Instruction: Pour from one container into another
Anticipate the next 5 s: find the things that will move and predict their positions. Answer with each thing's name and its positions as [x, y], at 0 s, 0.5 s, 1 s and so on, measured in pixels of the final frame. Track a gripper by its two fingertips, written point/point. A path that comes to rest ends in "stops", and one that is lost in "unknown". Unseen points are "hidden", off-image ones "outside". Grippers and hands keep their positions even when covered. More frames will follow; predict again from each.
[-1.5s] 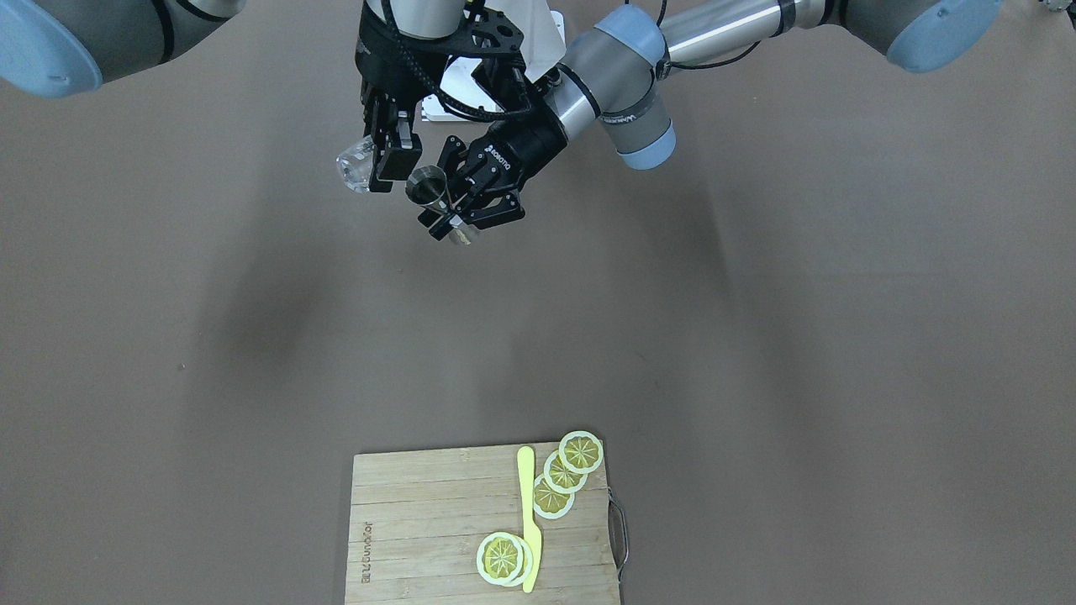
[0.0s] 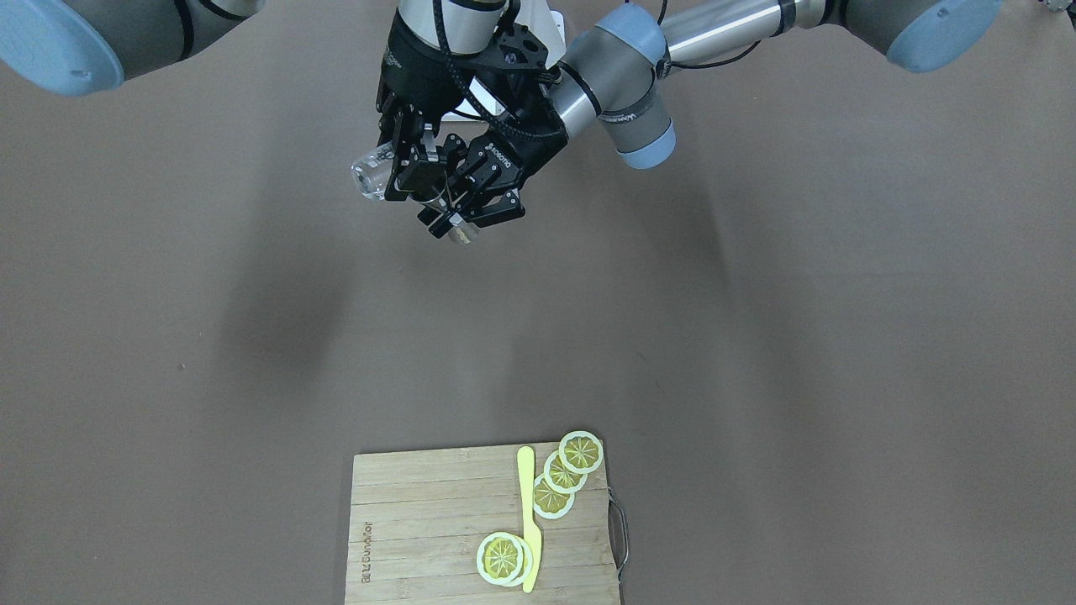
clear glass measuring cup: [383, 171] [383, 170] [383, 169] [382, 167] [378, 164] [375, 161] [373, 160] [371, 156] [370, 140] [318, 152] [238, 169]
steel jigger: [442, 203] [441, 202] [441, 201] [441, 200] [441, 200] [441, 200] [441, 200] [441, 200] [441, 200] [450, 211] [493, 241]
robot's left gripper: [430, 237]/[421, 225] [429, 234]/[419, 222] [428, 233]/[419, 222] [428, 233]/[418, 222] [428, 233]/[418, 222] [428, 233]/[418, 222] [428, 233]/[419, 222] [428, 234]/[419, 222] [429, 235]/[419, 224] [432, 239]/[422, 227] [467, 272]/[455, 262]
robot's right gripper: [384, 165]/[394, 198] [386, 166]/[396, 200] [386, 165]/[396, 199] [380, 160]/[391, 195] [376, 159]/[387, 194] [372, 157]/[383, 192] [370, 156]/[382, 192] [371, 151]/[383, 187] [373, 134]/[384, 171] [348, 136]/[355, 174] [243, 165]/[240, 203]

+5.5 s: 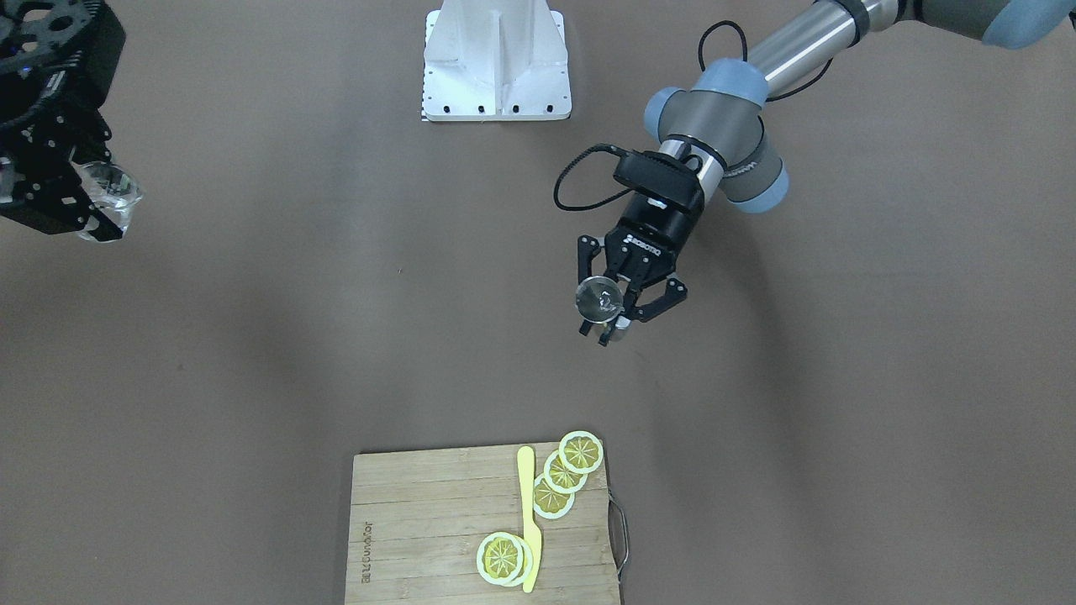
clear glass measuring cup: [103, 197] hidden hidden hidden hidden hidden hidden hidden [14, 350] [49, 328] [88, 312]
steel jigger: [604, 308] [672, 318] [740, 329] [808, 339] [809, 334] [810, 325] [816, 312] [822, 299] [824, 292] [805, 309] [794, 318]
robot's left gripper: [595, 346]/[579, 337] [702, 381]/[684, 374] [761, 384]/[743, 380] [809, 378]/[792, 376] [814, 371]/[797, 370] [806, 349]/[788, 349] [805, 317]/[790, 318] [819, 316]/[805, 318] [832, 323]/[819, 327] [810, 340]/[797, 344] [796, 351]/[783, 355]
robot's right gripper: [124, 197]/[114, 236] [14, 237]/outside outside outside outside outside outside [6, 346]/outside [45, 345]/[14, 381] [82, 324]/[52, 355] [121, 307]/[96, 337]

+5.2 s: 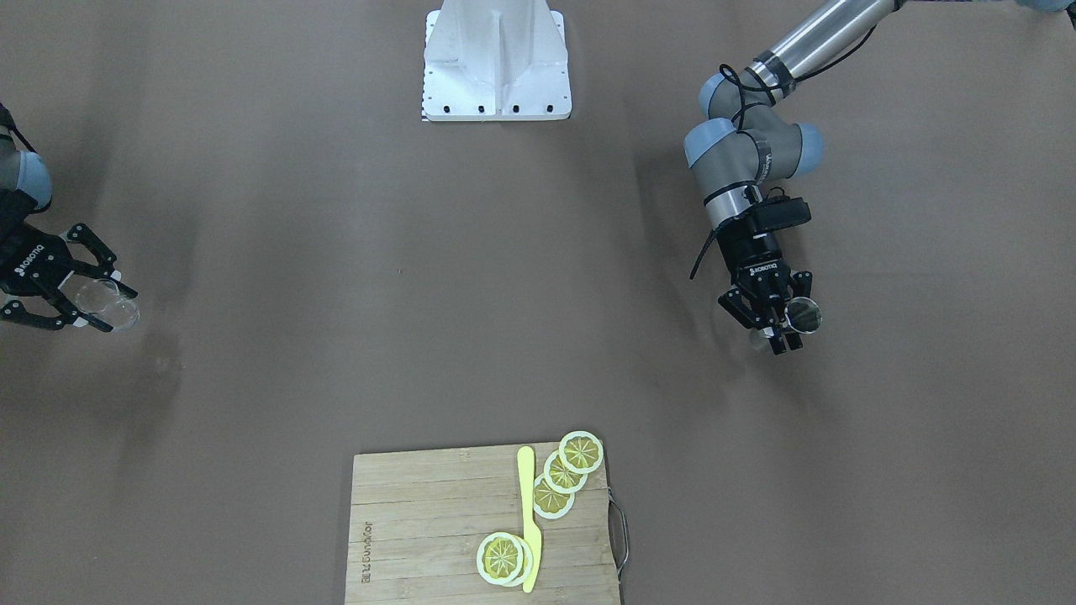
clear glass measuring cup: [106, 304] [128, 301] [148, 298] [153, 304] [158, 310] [159, 314] [157, 317] [156, 323] [155, 333] stops
steel jigger: [788, 323] [785, 324] [782, 324] [780, 323] [778, 322] [775, 322] [773, 325] stops
robot's left gripper: [796, 351]/[783, 355] [790, 353]/[778, 357] [791, 352]/[779, 356] [786, 349]/[774, 353] [787, 349]/[775, 354] [786, 349]/[774, 354] [783, 350]/[771, 354] [785, 349]/[768, 355] [786, 348]/[766, 355] [796, 338]/[751, 354] [794, 333]/[743, 351]
robot's right gripper: [135, 300]/[113, 329] [164, 285]/[148, 314] [172, 290]/[160, 318] [177, 297]/[166, 325] [182, 305]/[171, 333] [182, 309]/[171, 337] [182, 310]/[170, 338] [181, 301]/[162, 345] [179, 295]/[156, 348] [159, 299]/[132, 353] [74, 296]/[34, 359]

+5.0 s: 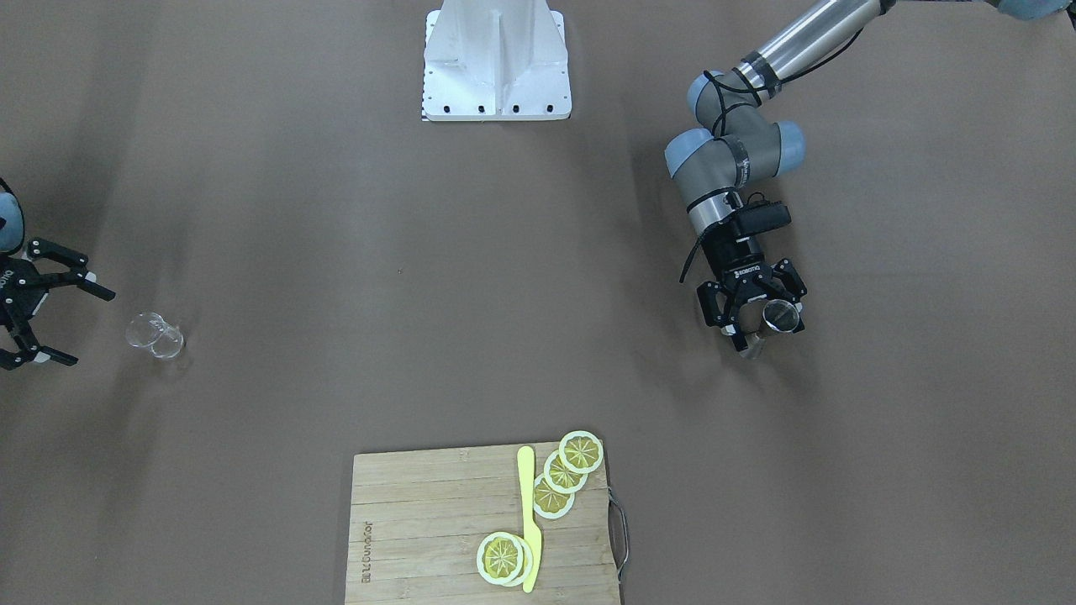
robot's left gripper: [796, 334]/[744, 351] [780, 325]/[728, 341] [777, 315]/[725, 329] [766, 274]/[713, 282] [765, 226]/[708, 228] [789, 222]/[726, 226] [827, 264]/[755, 277] [876, 321]/[793, 337] [925, 356]/[845, 366] [1000, 343]/[930, 350] [1058, 287]/[1001, 299]
robot's right gripper: [82, 298]/[43, 360] outside outside outside outside outside stops

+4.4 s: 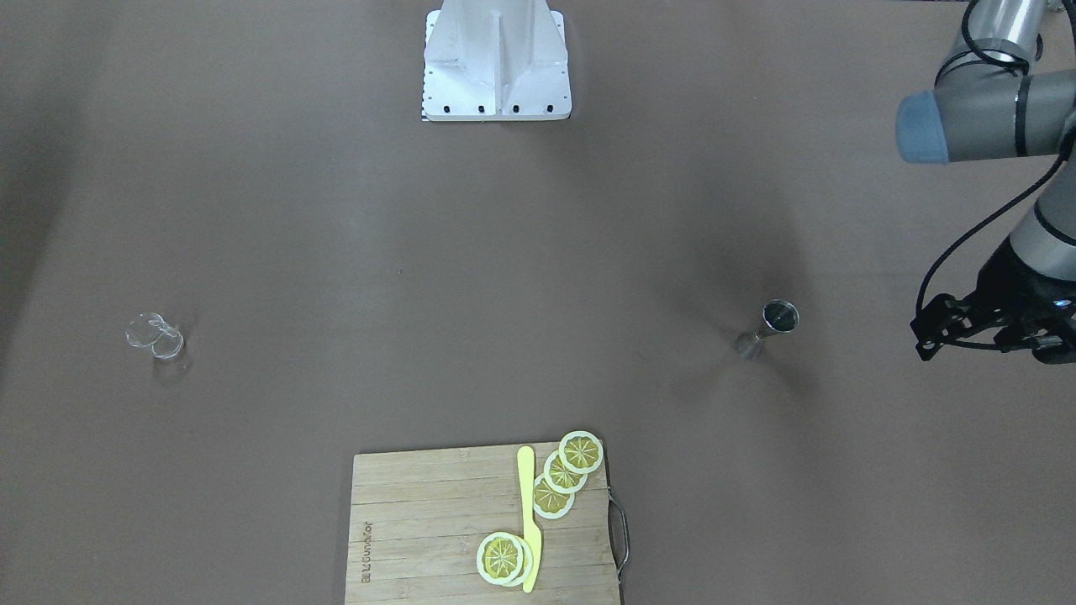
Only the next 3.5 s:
robot's left gripper: [995, 352]/[922, 359] [1045, 298]/[984, 309] outside/[1069, 253] outside outside stops

